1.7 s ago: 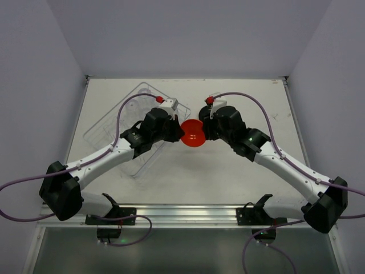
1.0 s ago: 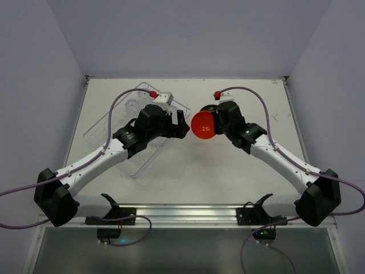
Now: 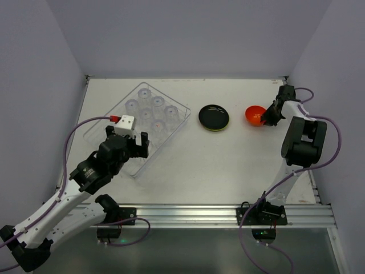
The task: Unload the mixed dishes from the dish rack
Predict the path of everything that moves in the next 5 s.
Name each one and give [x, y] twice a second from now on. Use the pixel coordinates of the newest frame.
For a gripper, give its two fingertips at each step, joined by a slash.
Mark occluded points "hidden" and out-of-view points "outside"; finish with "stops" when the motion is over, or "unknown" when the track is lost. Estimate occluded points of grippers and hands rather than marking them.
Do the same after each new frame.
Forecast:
clear glass: [159, 128] [159, 128] [159, 128] [159, 128] [159, 128] [159, 128] [159, 128] [159, 128] hidden [176, 124] [185, 122]
robot's left gripper: [127, 137]/[148, 140] [127, 136]/[149, 140] [129, 122]/[152, 123] [148, 125]/[168, 128] [149, 125]/[168, 125] [149, 130]/[168, 129] [151, 130]/[167, 129] [151, 129]/[166, 128] [152, 122]/[167, 121] [157, 111]/[171, 113] [176, 117]/[184, 122]
robot's right gripper: [262, 121]/[264, 123] [264, 111]/[276, 121] [233, 115]/[250, 120] [233, 126]/[249, 129] [231, 127]/[246, 130] [229, 127]/[244, 130] [228, 128]/[243, 130] [228, 128]/[243, 130] [228, 128]/[243, 130] [225, 130]/[238, 128] [221, 139]/[226, 132]

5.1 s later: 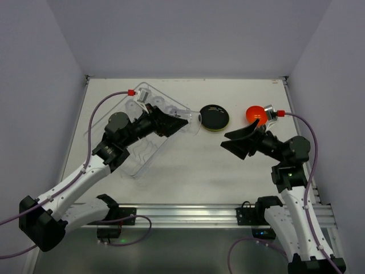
clear glass: [188, 122] [201, 131] [204, 130] [202, 129] [203, 129] [203, 138] [204, 146] stops
robot's left gripper: [180, 118]/[187, 121] [196, 130]/[200, 128] [200, 129]/[203, 127] [198, 131]/[200, 128] [171, 112]/[188, 105] [122, 107]/[145, 101] [125, 110]/[148, 106] [136, 115]/[157, 113] [138, 117]/[158, 116] [137, 115]/[154, 114] [141, 116]/[158, 115]
robot's right gripper: [222, 143]/[225, 135] [222, 143]/[221, 136] [211, 142]/[210, 136] [208, 134]/[208, 134] [212, 129]/[212, 129] [198, 145]/[198, 145] [196, 147]/[198, 146] [196, 140]/[215, 133] [206, 139]/[225, 132] [203, 142]/[220, 132] [202, 144]/[218, 132]

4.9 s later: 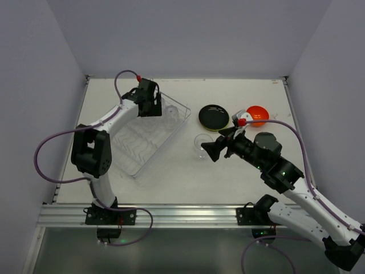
clear glass: [147, 117] [147, 117] [150, 113] hidden [183, 122] [184, 128] [177, 126] [179, 119] [184, 123] [188, 123] [200, 120]
robot's left gripper: [141, 115]/[158, 114] [143, 118]/[156, 117] [146, 113]/[161, 113] [151, 111]/[167, 112] [170, 116]/[181, 120] [177, 124]/[183, 129] [169, 123]/[175, 126] [171, 118]/[178, 117] [178, 122]/[181, 120] [184, 124]/[185, 122] [173, 106]/[184, 103]
robot's right gripper: [202, 144]/[218, 132] [203, 144]/[218, 132] [203, 143]/[219, 132] [208, 137]/[224, 133] [215, 141]/[229, 134] [211, 148]/[222, 139] [202, 143]/[210, 132] [199, 144]/[203, 132] [200, 142]/[199, 128] [194, 132]/[194, 132] [202, 128]/[202, 128]

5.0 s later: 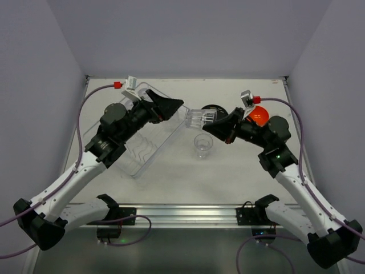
clear glass: [201, 119] [242, 137] [236, 143] [229, 144] stops
clear glass: [133, 110] [133, 110] [133, 110] [133, 110] [133, 110] [133, 110] [133, 110] [133, 110] [133, 110] [133, 109] [135, 101]
robot's left gripper: [170, 104]/[182, 101] [137, 110]/[158, 110] [123, 132]/[145, 134] [121, 132]/[143, 133] [119, 129]/[142, 130] [117, 115]/[138, 109] [116, 105]/[136, 100] [123, 107]/[141, 105] [124, 108]/[141, 106] [127, 112]/[140, 110] [126, 104]/[140, 101]
robot's right gripper: [204, 127]/[204, 127] [233, 136]/[233, 136] [228, 142]/[228, 142] [220, 144]/[220, 144] [217, 147]/[225, 145] [232, 128]/[253, 128] [226, 136]/[245, 136] [222, 135]/[241, 134] stops

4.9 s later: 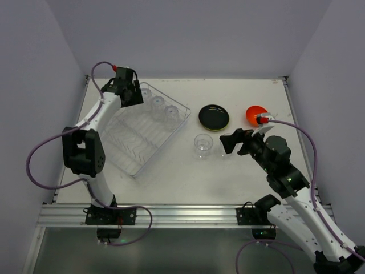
clear glass: [132, 101] [161, 102] [179, 122] [192, 133] [202, 138] [241, 133] [265, 145] [258, 148] [255, 147] stops
robot's left gripper: [127, 105]/[140, 102] [152, 105]/[163, 106] [179, 128]/[180, 129] [191, 143]/[191, 143] [196, 144]/[198, 144] [143, 127]/[162, 126] [127, 144]/[148, 145] [125, 144]/[147, 145] [126, 144]/[147, 145] [128, 143]/[150, 143] [153, 119]/[174, 112]
robot's right gripper: [221, 136]/[239, 133] [210, 143]/[224, 135] [199, 149]/[201, 138] [200, 149]/[200, 138] [204, 149]/[204, 149] [243, 134]/[243, 134] [257, 145]/[257, 145] [249, 146]/[249, 146] [245, 143]/[249, 144] [249, 131]/[257, 133] [240, 127]/[258, 130]

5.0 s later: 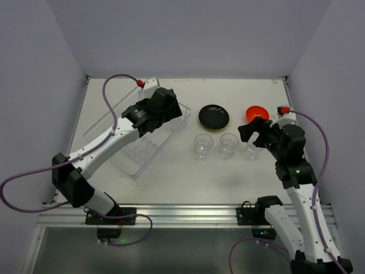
clear glass: [172, 115] [172, 115] [172, 115] [172, 115] [172, 115] hidden [192, 129] [209, 142] [212, 139] [225, 138] [245, 146]
robot's left gripper: [155, 117]/[175, 110] [160, 115]/[177, 107] [162, 117]/[178, 109] [164, 117]/[177, 112] [165, 116]/[178, 111] [163, 116]/[178, 112] [196, 131]/[202, 134] [204, 137]/[205, 140] [207, 136]/[207, 141] [179, 124]/[195, 124] [132, 133]/[154, 134]
robot's right gripper: [240, 127]/[258, 130] [240, 126]/[258, 129] [239, 127]/[256, 129] [238, 128]/[255, 130] [237, 128]/[254, 129] [228, 134]/[242, 131] [215, 155]/[216, 142] [216, 159]/[213, 149] [214, 152]/[214, 152] [220, 140]/[220, 140] [243, 152]/[243, 152]

